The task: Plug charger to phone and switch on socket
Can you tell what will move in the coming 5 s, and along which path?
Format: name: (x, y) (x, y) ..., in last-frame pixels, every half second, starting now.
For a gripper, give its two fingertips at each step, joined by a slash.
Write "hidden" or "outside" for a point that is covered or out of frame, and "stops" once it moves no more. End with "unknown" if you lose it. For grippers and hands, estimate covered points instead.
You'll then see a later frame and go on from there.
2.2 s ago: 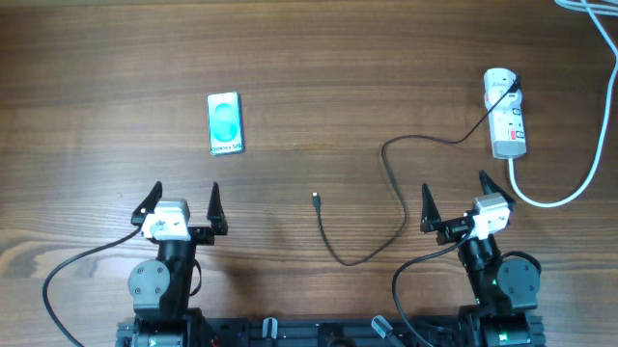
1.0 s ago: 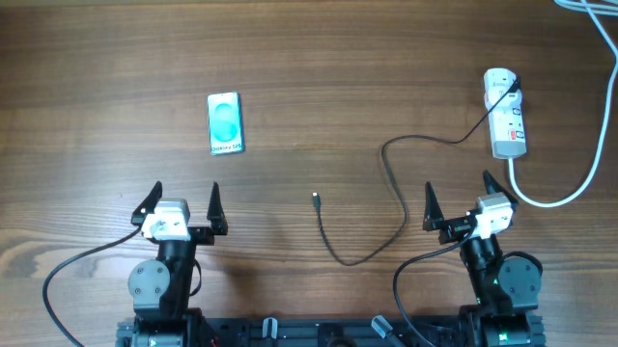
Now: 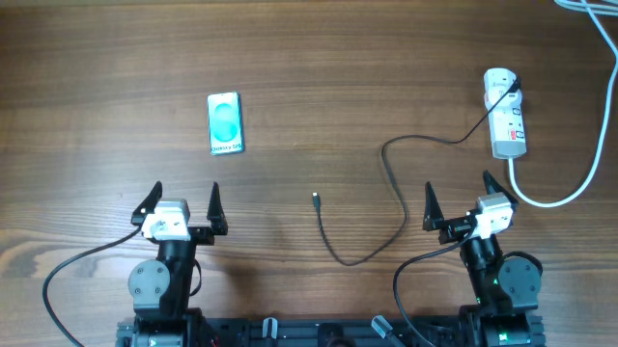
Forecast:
robot's left gripper: (161, 184)/(215, 186) (162, 183)/(216, 186) (173, 182)/(225, 189) (166, 181)/(220, 186) (169, 108)/(221, 102) (187, 113)/(227, 106) (210, 115)/(210, 115) (197, 116)/(228, 111) (190, 109)/(235, 102) (197, 112)/(238, 104) (202, 114)/(243, 107)

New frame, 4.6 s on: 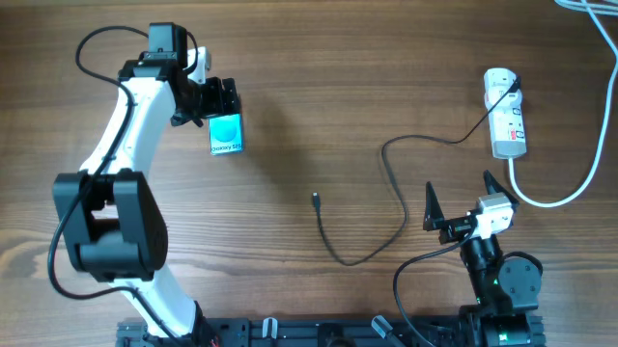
blue Galaxy phone: (225, 123) (225, 123) (225, 123) (224, 125) (223, 125) (223, 126) (224, 134) (228, 153) (232, 168) stops
robot's left gripper: (198, 112)/(238, 104) (202, 117)/(242, 109) (204, 124)/(242, 116) (201, 126)/(236, 119) (201, 126)/(237, 118) (202, 126)/(237, 119) (203, 139)/(235, 133) (208, 173)/(239, 165) (211, 172)/(253, 165) (208, 150)/(252, 142) (211, 158)/(253, 150)

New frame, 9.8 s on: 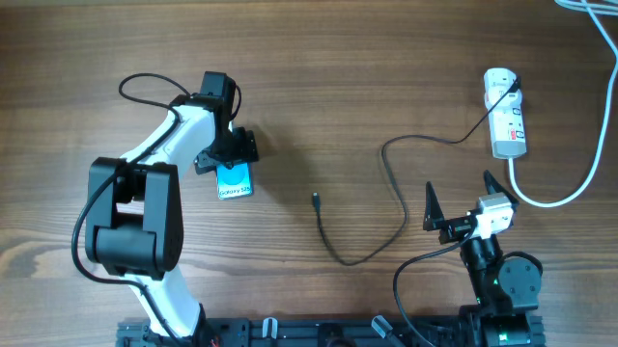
blue Galaxy phone: (232, 168) (231, 168) (231, 168) (234, 166) (242, 143) (254, 129) (255, 128) (257, 130) (270, 132) (277, 133) (272, 116)
robot's left gripper: (214, 166)/(249, 158) (210, 171)/(251, 162) (213, 169)/(246, 160) (217, 164)/(244, 157) (230, 147)/(252, 133) (244, 134)/(263, 122) (245, 133)/(264, 122) (245, 134)/(266, 123) (266, 139)/(287, 129) (270, 139)/(292, 130) (265, 134)/(290, 123)
robot's right gripper: (430, 183)/(483, 172) (430, 183)/(483, 172) (430, 183)/(483, 172) (430, 183)/(483, 172) (430, 183)/(483, 172) (418, 188)/(469, 170) (404, 117)/(448, 99) (315, 139)/(338, 137) (260, 154)/(283, 151) (269, 151)/(278, 151) (279, 148)/(280, 148)

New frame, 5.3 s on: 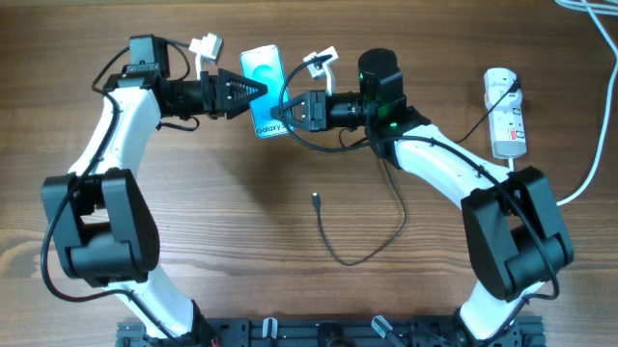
blue Galaxy phone: (266, 92) (262, 93) (259, 93) (256, 91) (254, 90) (254, 90) (256, 95) (248, 122) (243, 132) stops
robot's left gripper: (264, 95)/(264, 89) (268, 87)/(268, 86) (281, 92)/(281, 91) (276, 89)/(275, 88) (268, 87)/(267, 85) (268, 87)/(269, 86) (267, 93)/(267, 93) (247, 126)/(248, 126) (242, 130)/(242, 130) stops
robot's right gripper: (272, 114)/(272, 114) (268, 115)/(268, 114) (265, 120)/(265, 119) (261, 113)/(261, 113) (261, 111)/(261, 111) (260, 113)/(261, 113) (269, 110)/(276, 109) (305, 155)/(330, 162) (312, 210)/(323, 208) (328, 240)/(340, 237) (321, 227)/(329, 223)

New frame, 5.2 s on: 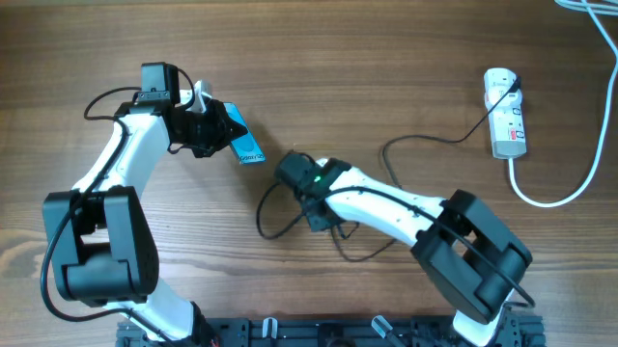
black charger cable: (399, 186) (403, 184) (404, 181) (401, 176) (401, 176) (402, 176) (398, 174) stops
robot's right gripper: (329, 215)/(337, 211) (333, 201)/(346, 198) (325, 189)/(325, 189) (325, 193)/(325, 193) (319, 193)/(328, 189) (324, 189)/(325, 189) (313, 189)/(313, 189) (328, 174)/(353, 171) (292, 174)/(309, 171) (298, 179)/(308, 178) (347, 167)/(356, 167)

